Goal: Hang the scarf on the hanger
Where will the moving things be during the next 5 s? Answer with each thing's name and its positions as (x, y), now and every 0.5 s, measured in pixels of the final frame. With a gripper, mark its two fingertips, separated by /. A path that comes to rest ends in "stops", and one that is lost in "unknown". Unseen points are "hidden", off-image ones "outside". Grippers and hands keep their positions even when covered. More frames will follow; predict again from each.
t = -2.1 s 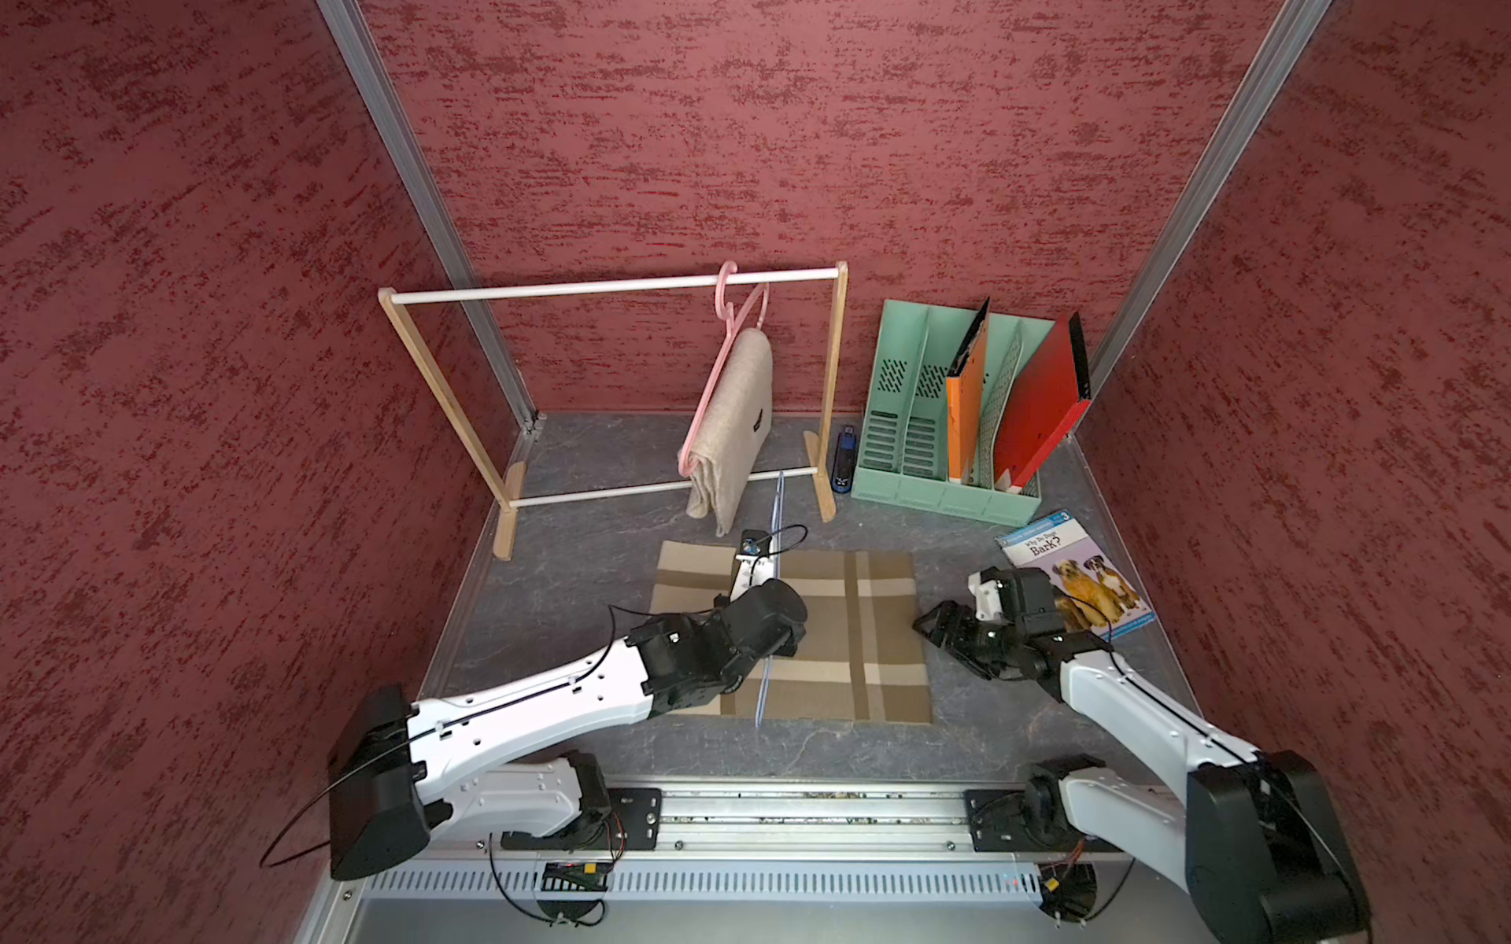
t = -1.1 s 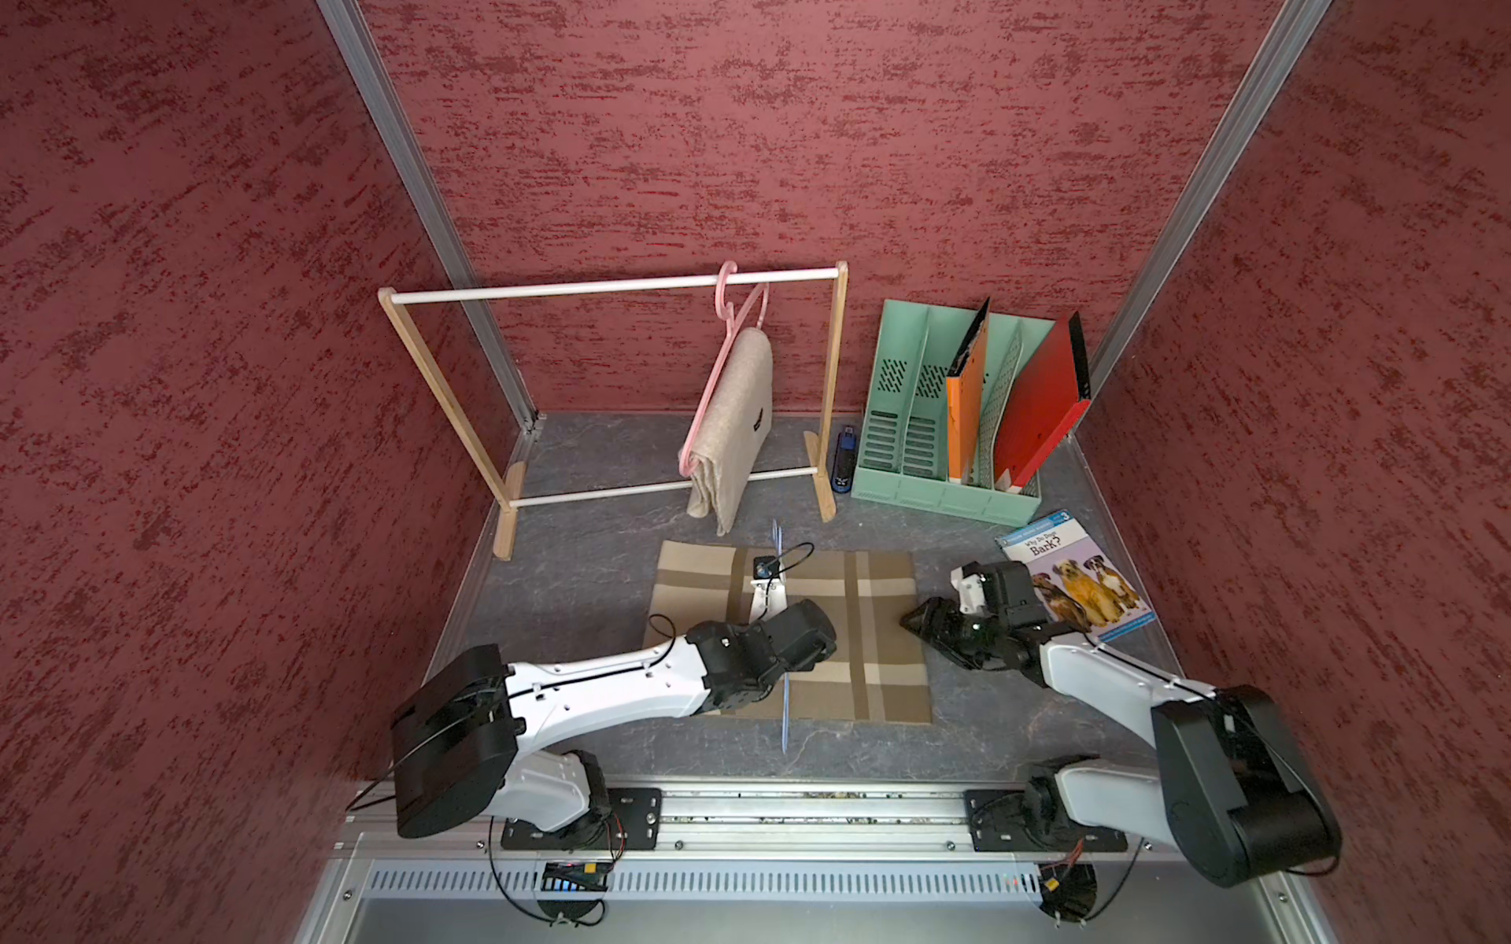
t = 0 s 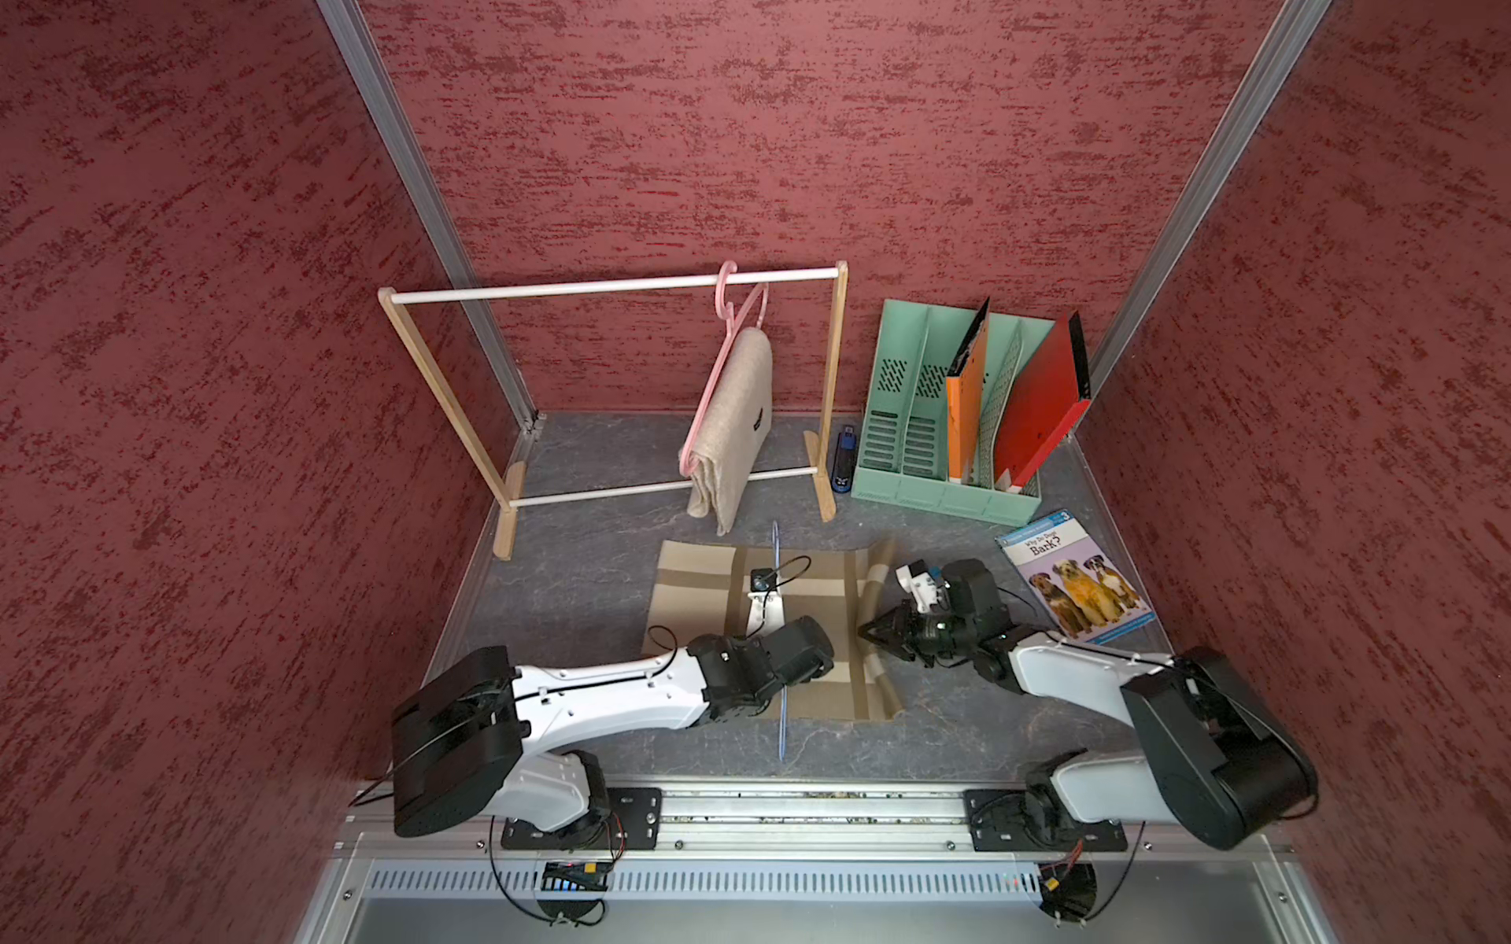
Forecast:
brown plaid scarf: (777, 632) (755, 631) (741, 630) stops
robot's left gripper: (785, 638)/(787, 638) (779, 637)/(780, 637) (776, 633)/(777, 633) (779, 633)/(780, 633) (783, 633)/(785, 633) (785, 633)/(786, 633) (774, 638)/(798, 641) (736, 629)/(764, 632) (715, 616)/(742, 610) (731, 620)/(754, 615) (742, 625)/(750, 623)
robot's right gripper: (859, 633)/(860, 634) (766, 631)/(767, 632) (752, 633)/(757, 640) (797, 601)/(806, 614) (785, 558)/(792, 580) (758, 560)/(762, 576) (766, 566)/(766, 568) (777, 564)/(778, 566) (778, 575)/(779, 576) stops

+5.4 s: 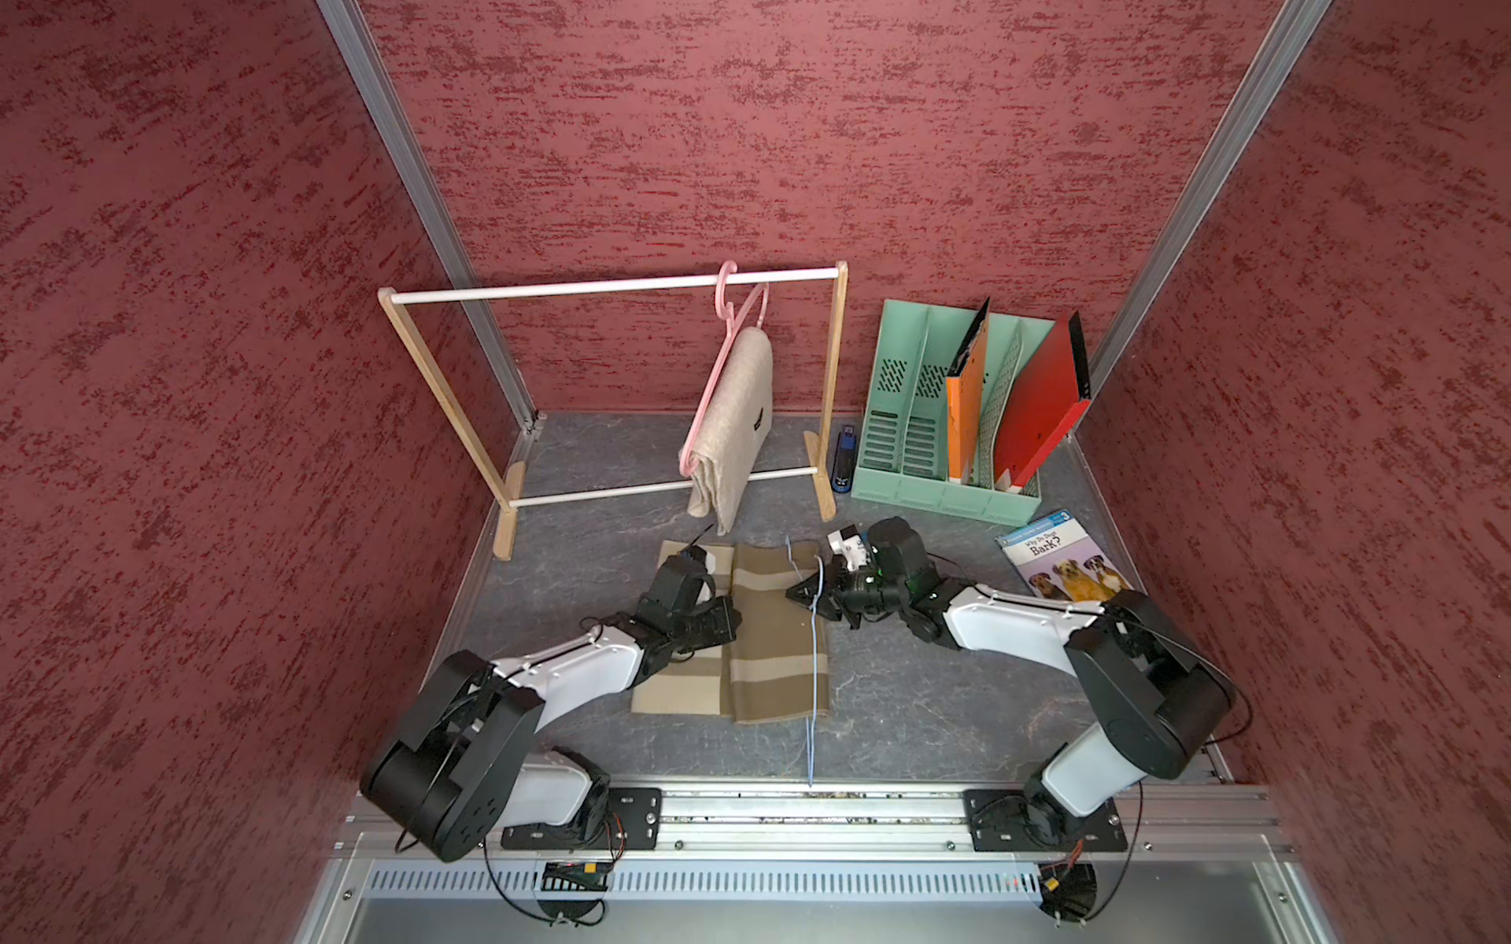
brown plaid scarf: (734, 630) (722, 628) (711, 625) stops
light blue wire hanger: (812, 651) (812, 647) (786, 642) (779, 640) (777, 638) (774, 637) (774, 637) (774, 637) (778, 635) (779, 633) (775, 623)
robot's left gripper: (738, 619)/(739, 619) (696, 619)/(697, 618) (676, 601)/(677, 600) (667, 592)/(668, 592) (649, 601)/(651, 600) (645, 603)/(650, 600) (634, 571)/(671, 553) (753, 608)/(782, 607) (784, 638)/(805, 637) (794, 634)/(801, 635) (799, 631)/(800, 632)
robot's right gripper: (789, 592)/(790, 594) (793, 587)/(794, 588) (765, 582)/(766, 584) (761, 577)/(762, 579) (760, 578)/(761, 580) (758, 577)/(759, 578) (758, 576)/(759, 577) (760, 575)/(761, 576) (772, 574)/(773, 576) stops

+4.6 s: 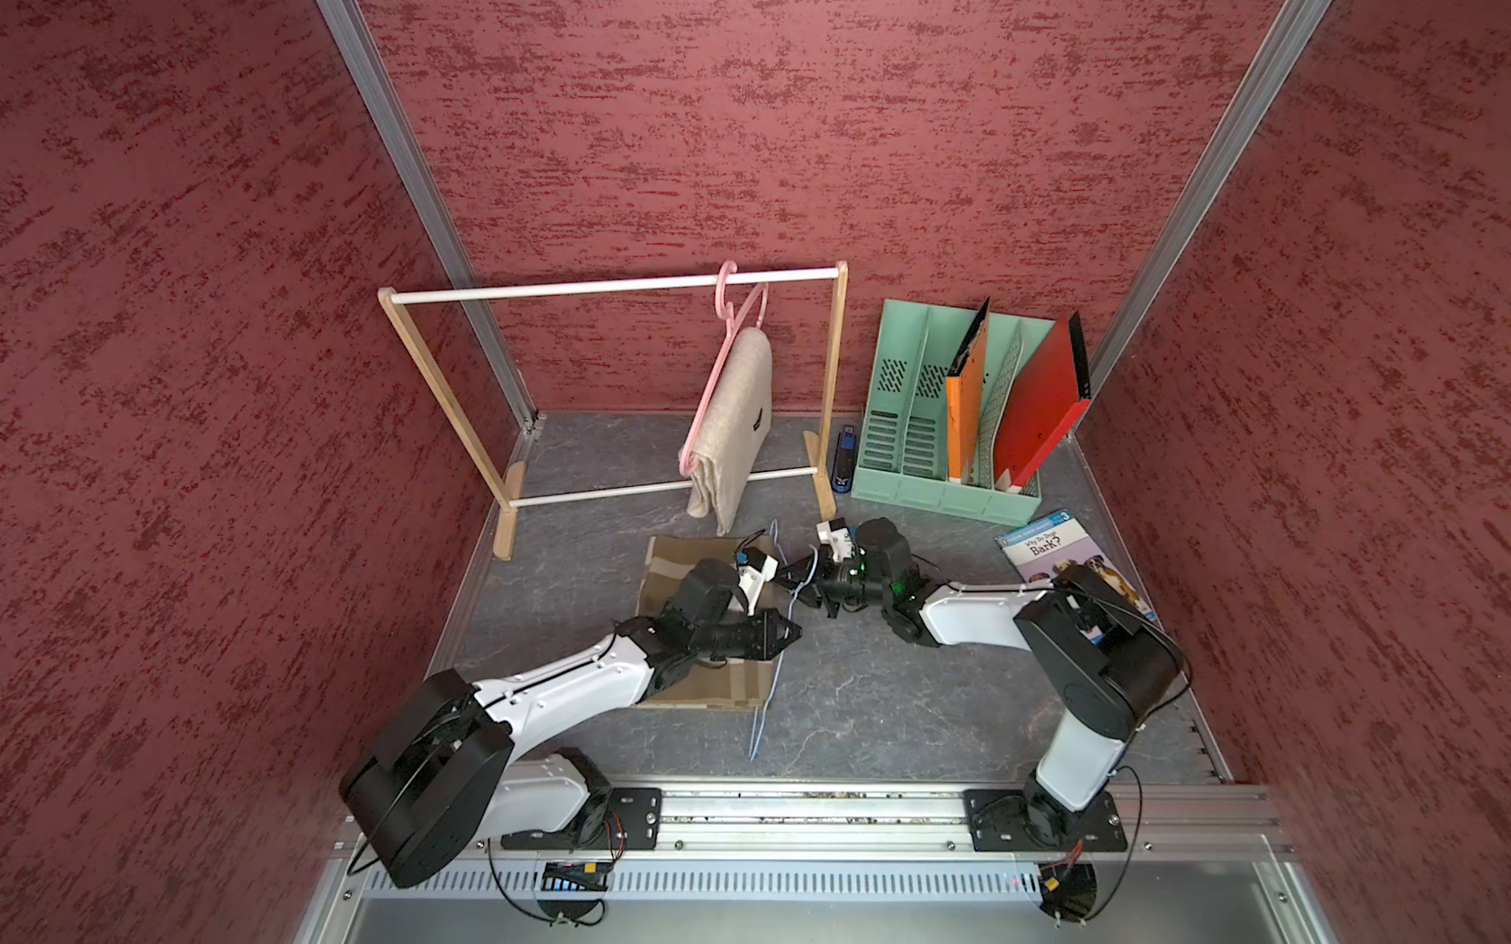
brown plaid scarf: (706, 623) (707, 624) (708, 625) (720, 584) (670, 549) (634, 558) (615, 533) (605, 504) (600, 482) (600, 476) (604, 468)
light blue wire hanger: (779, 632) (774, 621) (768, 609) (716, 584) (654, 554) (610, 515) (580, 471) (572, 425) (574, 396) stops
robot's left gripper: (798, 633)/(800, 633) (799, 629)/(800, 629) (793, 601)/(794, 601) (732, 555)/(733, 554) (666, 533)/(668, 532) (618, 484)/(620, 483) (584, 450)/(586, 450) (573, 391)/(574, 390) (582, 371)/(583, 370) stops
robot's right gripper: (774, 573)/(774, 575) (781, 560)/(786, 571) (839, 533)/(848, 549) (877, 533)/(888, 550) (879, 534)/(890, 551) (878, 540)/(890, 557) (878, 546)/(889, 563) (871, 550)/(883, 567) stops

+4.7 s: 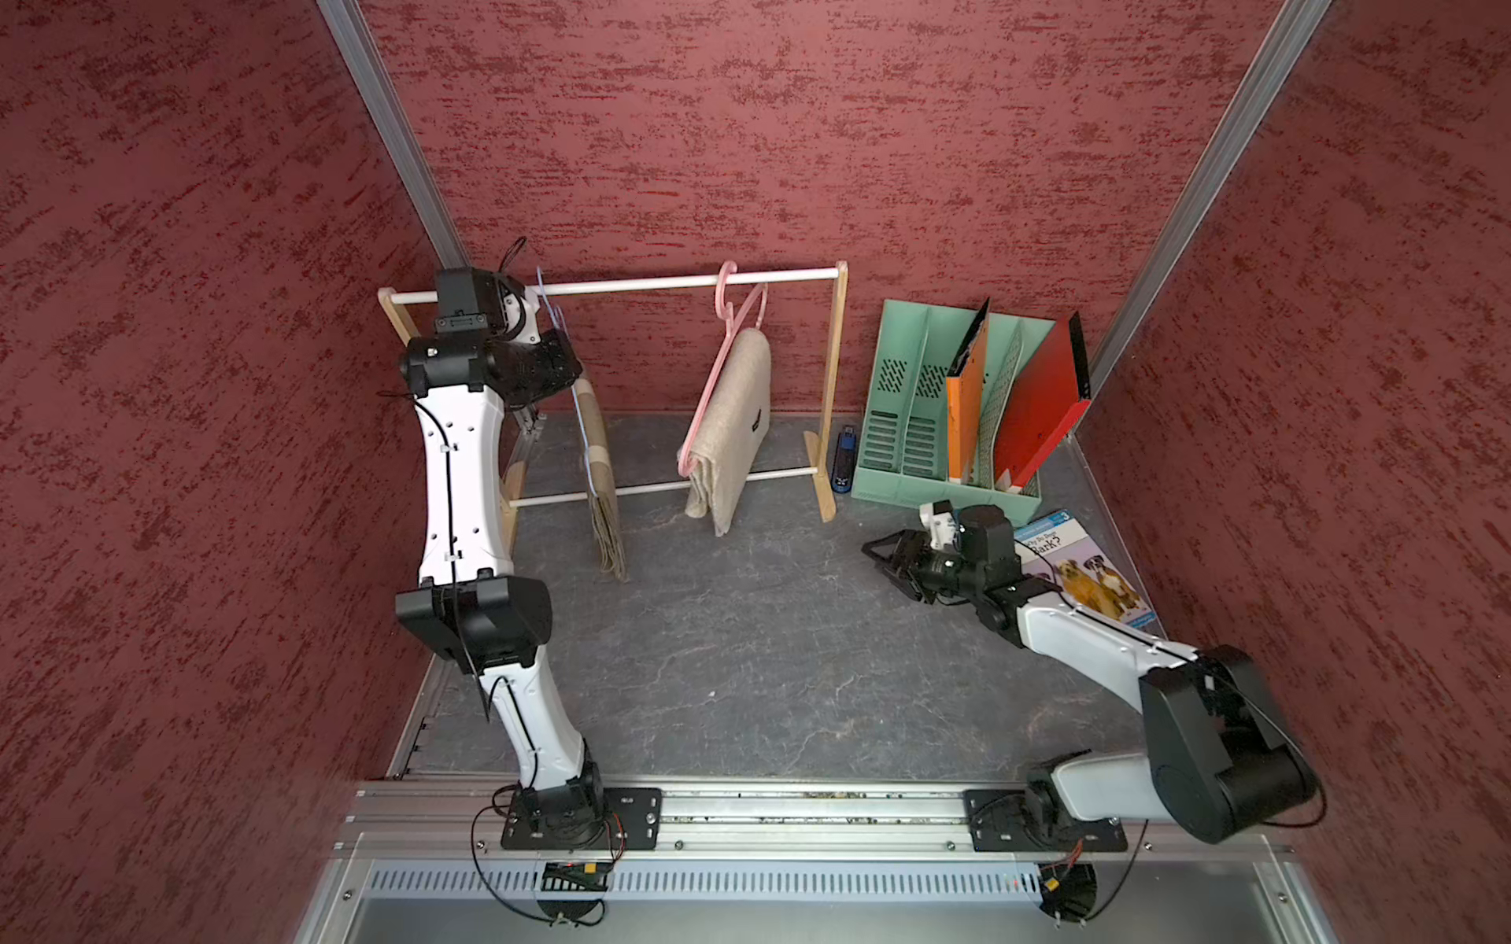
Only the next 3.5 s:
robot's left gripper: (577, 367)/(579, 367) (575, 384)/(590, 377) (538, 430)/(594, 409) (525, 543)/(582, 511) (521, 569)/(575, 536) (548, 554)/(603, 534) (591, 529)/(646, 525) (587, 525)/(643, 521)
robot's right gripper: (864, 547)/(876, 564) (864, 546)/(876, 565) (906, 522)/(938, 544) (975, 526)/(1035, 537) (957, 544)/(1015, 545) (960, 533)/(1017, 533) stops

